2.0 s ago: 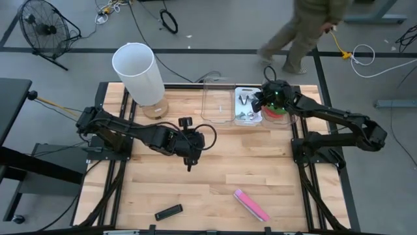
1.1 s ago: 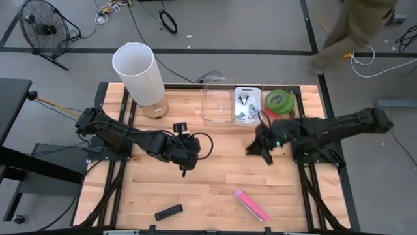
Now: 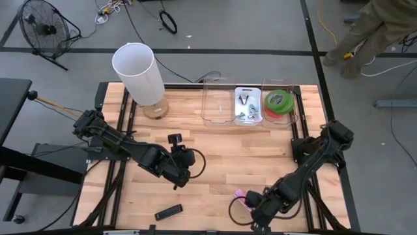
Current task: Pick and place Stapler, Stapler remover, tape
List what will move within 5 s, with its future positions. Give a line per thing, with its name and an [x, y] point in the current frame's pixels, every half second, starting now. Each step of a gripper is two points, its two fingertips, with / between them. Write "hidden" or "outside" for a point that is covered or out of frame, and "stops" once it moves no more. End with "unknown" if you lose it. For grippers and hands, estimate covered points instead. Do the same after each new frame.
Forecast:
pink stapler: [251, 205] [251, 205] [251, 205] [251, 207] [251, 206] [249, 193] [240, 165] [231, 136] [225, 107] [225, 95] [224, 96]
robot's right gripper: [256, 221]/[259, 214] [256, 217]/[259, 211] [253, 212]/[256, 207] [253, 215]/[257, 208] [252, 214]/[256, 207] [256, 209]/[259, 204] [249, 199]/[252, 195] [234, 159]/[237, 154] [228, 109]/[231, 106] [225, 98]/[228, 95] [226, 102]/[229, 99]

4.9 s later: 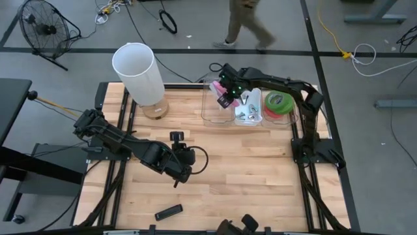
pink stapler: [224, 95] [222, 99] [212, 108] stops
robot's left gripper: [190, 149]/[190, 154] [190, 148]/[191, 154] [190, 148]/[191, 154] [184, 151]/[185, 156] [166, 169]/[167, 174] [167, 210]/[168, 216] [165, 215]/[166, 222] [164, 213]/[166, 223] [161, 209]/[163, 218] [163, 215]/[165, 224] [163, 213]/[164, 219]
robot's right gripper: [226, 101]/[229, 98] [224, 102]/[227, 99] [218, 100]/[224, 95] [211, 105]/[213, 101] [210, 147]/[210, 142] [212, 144]/[213, 138] stops

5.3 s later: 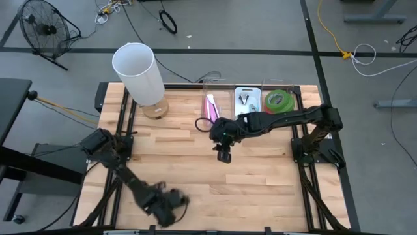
black stapler: [175, 204] [186, 164] [198, 124] [207, 104] [215, 94] [219, 93] stops
robot's left gripper: [170, 202]/[171, 208] [177, 166]/[178, 172] [192, 125]/[193, 130] [202, 98]/[205, 101] [213, 94]/[216, 97] [210, 96]/[213, 99] [212, 93]/[218, 98] [212, 88]/[217, 94] [198, 113]/[198, 121] [188, 140]/[186, 148] [188, 138]/[186, 147]
robot's right gripper: [213, 149]/[214, 143] [224, 155]/[225, 149] [225, 158]/[225, 153] [223, 157]/[224, 153] [222, 157]/[222, 153] [220, 157]/[220, 153] [218, 157]/[219, 153] [218, 157]/[218, 153] [208, 146]/[208, 142] [207, 136]/[207, 132] [203, 133]/[204, 129]

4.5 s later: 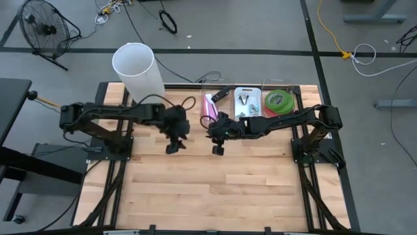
robot's left gripper: [188, 140]/[186, 148] [188, 138]/[186, 147] [174, 135]/[171, 145] [162, 136]/[159, 147] [160, 137]/[157, 148] [158, 146]/[153, 156] [158, 148]/[153, 158] [159, 145]/[154, 155] [160, 138]/[157, 148] [163, 140]/[160, 150] [163, 143]/[159, 153]
robot's right gripper: [207, 136]/[207, 132] [203, 133]/[204, 129] [231, 125]/[232, 121] [250, 135]/[250, 131] [258, 136]/[258, 132] [267, 136]/[266, 131] [266, 137]/[265, 133] [263, 147]/[262, 143] stops

